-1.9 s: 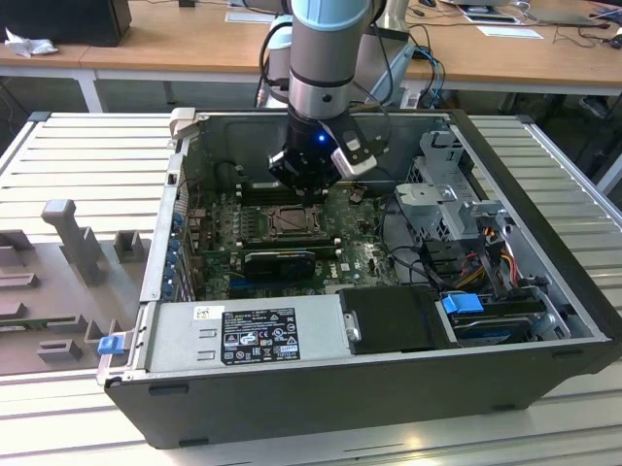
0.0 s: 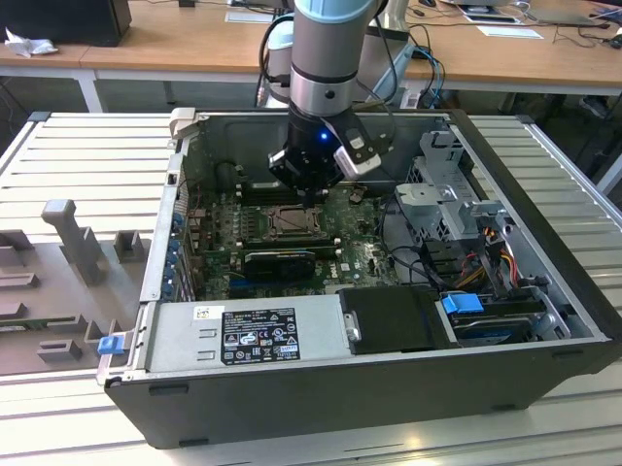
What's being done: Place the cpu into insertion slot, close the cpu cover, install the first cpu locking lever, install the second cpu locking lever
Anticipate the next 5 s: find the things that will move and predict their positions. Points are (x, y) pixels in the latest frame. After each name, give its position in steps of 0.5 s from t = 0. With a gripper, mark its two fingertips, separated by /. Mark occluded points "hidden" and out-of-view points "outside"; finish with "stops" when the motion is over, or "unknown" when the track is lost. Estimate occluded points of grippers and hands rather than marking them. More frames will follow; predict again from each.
gripper: (309, 206)/(308, 206) (310, 213)/(309, 213) (309, 221)/(309, 221) (307, 227)/(306, 227) (293, 229)/(293, 229) (286, 233)/(286, 233) (282, 235)/(281, 235) (278, 234)/(277, 234) (271, 233)/(271, 233) stops

